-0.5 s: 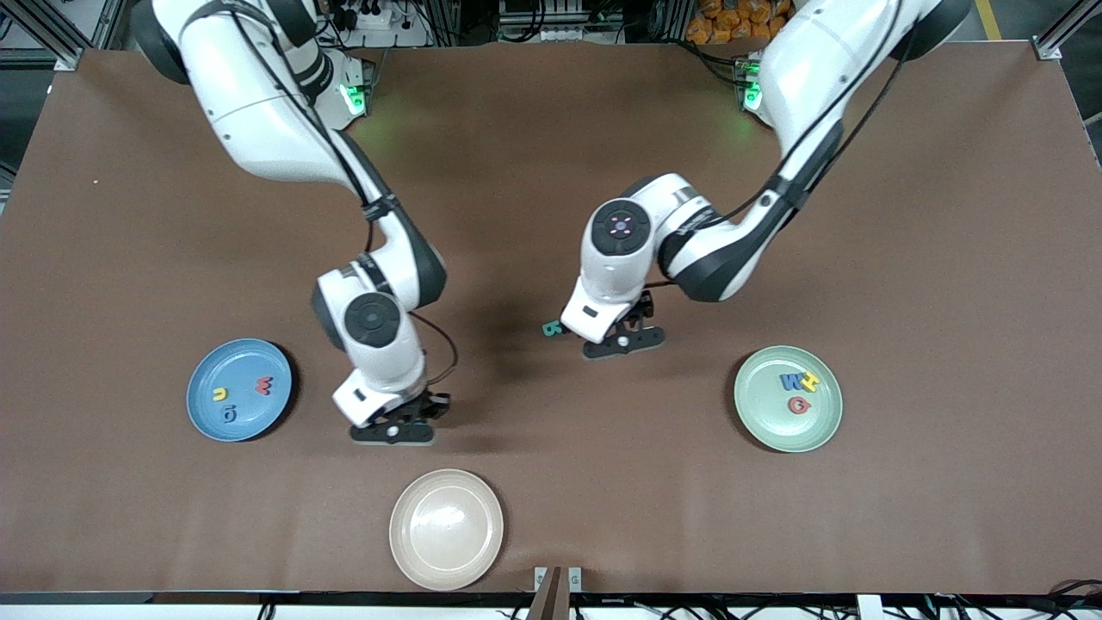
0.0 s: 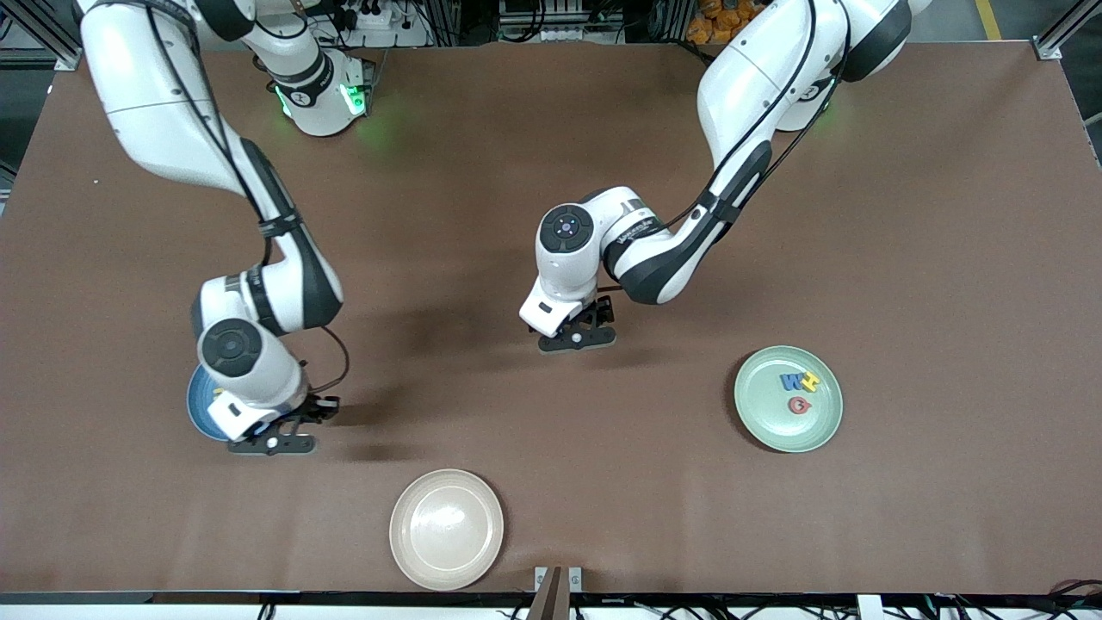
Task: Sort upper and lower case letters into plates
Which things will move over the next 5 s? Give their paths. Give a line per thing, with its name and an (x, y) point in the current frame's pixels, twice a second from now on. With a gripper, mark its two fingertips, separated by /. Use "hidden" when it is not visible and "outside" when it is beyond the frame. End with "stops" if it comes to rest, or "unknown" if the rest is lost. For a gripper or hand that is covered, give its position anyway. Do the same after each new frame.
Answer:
robot's left gripper: (548, 334)/(593, 328) (534, 334)/(578, 328) (534, 333)/(576, 326) (537, 331)/(571, 325) (543, 330)/(560, 327) (546, 338)/(563, 335) (576, 355)/(595, 349) (664, 377)/(684, 371) (754, 387)/(775, 382) (781, 396)/(816, 387) (848, 386)/(912, 371)
robot's right gripper: (304, 420)/(318, 420) (245, 399)/(261, 400) (216, 388)/(257, 387) (245, 356)/(297, 349) (228, 309)/(284, 304) (192, 261)/(253, 258) (152, 230)/(217, 227) (118, 227)/(186, 223) (136, 210)/(205, 203) (116, 212)/(189, 207) (105, 219)/(180, 217)

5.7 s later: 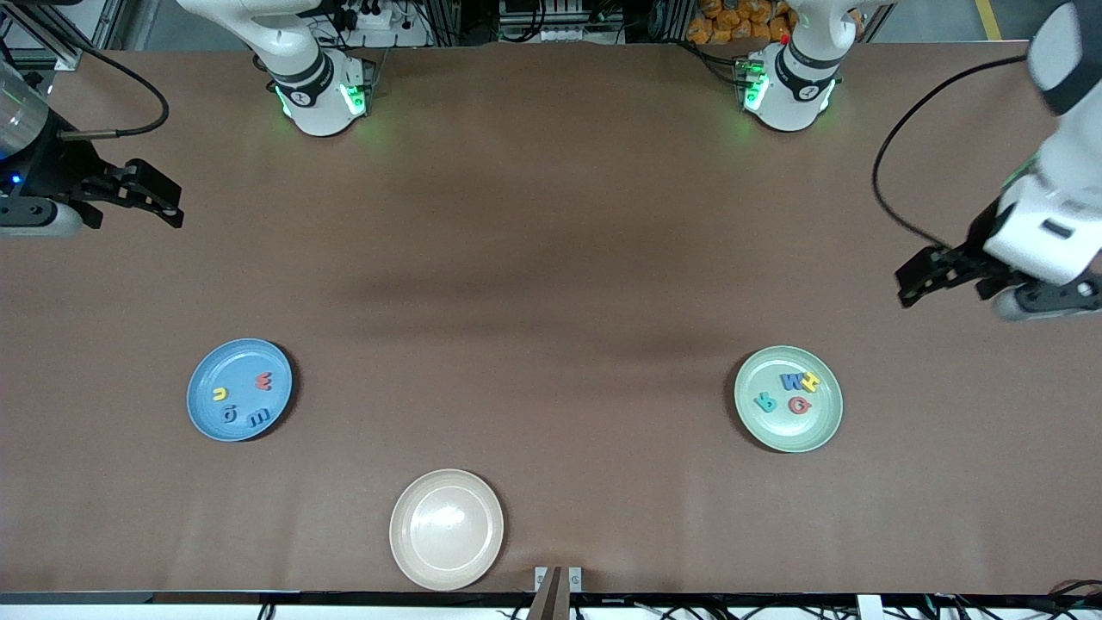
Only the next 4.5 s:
robot's left gripper: (905, 303)/(976, 294) (925, 239)/(1000, 236) (909, 217)/(985, 220) (911, 205)/(988, 208) (936, 208)/(1012, 208) (940, 209)/(1016, 209) (939, 211)/(1015, 211) (942, 220)/(1017, 219) (942, 222)/(1017, 221) (939, 239)/(1013, 238)

